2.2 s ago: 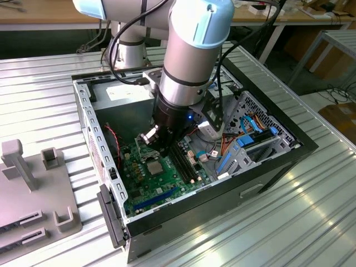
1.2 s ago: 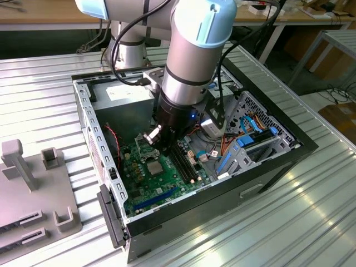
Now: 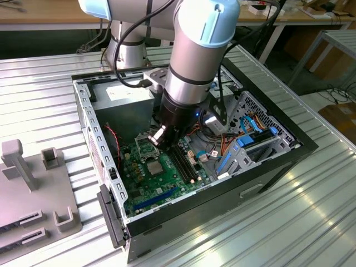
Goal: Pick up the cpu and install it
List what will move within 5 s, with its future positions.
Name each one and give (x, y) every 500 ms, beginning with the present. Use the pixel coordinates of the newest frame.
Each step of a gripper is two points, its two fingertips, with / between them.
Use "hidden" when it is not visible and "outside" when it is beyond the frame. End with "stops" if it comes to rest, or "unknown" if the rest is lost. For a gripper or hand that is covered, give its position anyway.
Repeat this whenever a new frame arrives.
gripper: (167, 153)/(167, 153) (168, 152)/(168, 153) (168, 153)/(168, 153) (168, 153)/(168, 153) (168, 153)/(168, 153) (168, 152)/(168, 152) (169, 150)/(169, 150) (169, 147)/(169, 147) stops

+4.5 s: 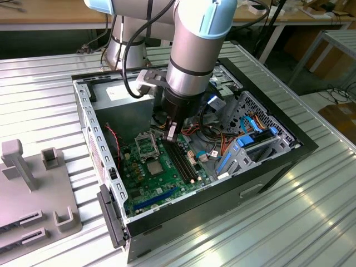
gripper: (169, 145)/(169, 145) (169, 145)/(169, 145) (168, 144)/(168, 144) (167, 141)/(167, 141) (166, 138)/(166, 138) (164, 135)/(164, 136) (162, 134)/(162, 135) stops

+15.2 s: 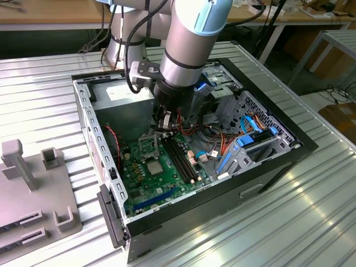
gripper: (159, 130)/(159, 130) (159, 130)/(159, 131) (159, 131)/(159, 131) (160, 132)/(160, 132) (160, 133)/(160, 133) (160, 133)/(160, 133) (160, 133)/(160, 133) (160, 133)/(160, 133) (161, 135)/(161, 135) (162, 137)/(162, 137) (163, 138)/(163, 138)

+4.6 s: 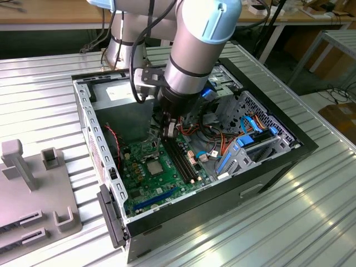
metal CPU socket load plate: (150, 149) (150, 149) (150, 150) (150, 150) (151, 151) (152, 157) (154, 167) stops
gripper: (162, 137)/(162, 137) (163, 138)/(163, 138) (163, 139)/(163, 139) (164, 140)/(164, 140) (165, 142)/(165, 142) (166, 143)/(166, 143) (166, 144)/(166, 144) (166, 144)/(166, 144) (165, 144)/(165, 144) (163, 144)/(163, 145) (162, 145)/(162, 145)

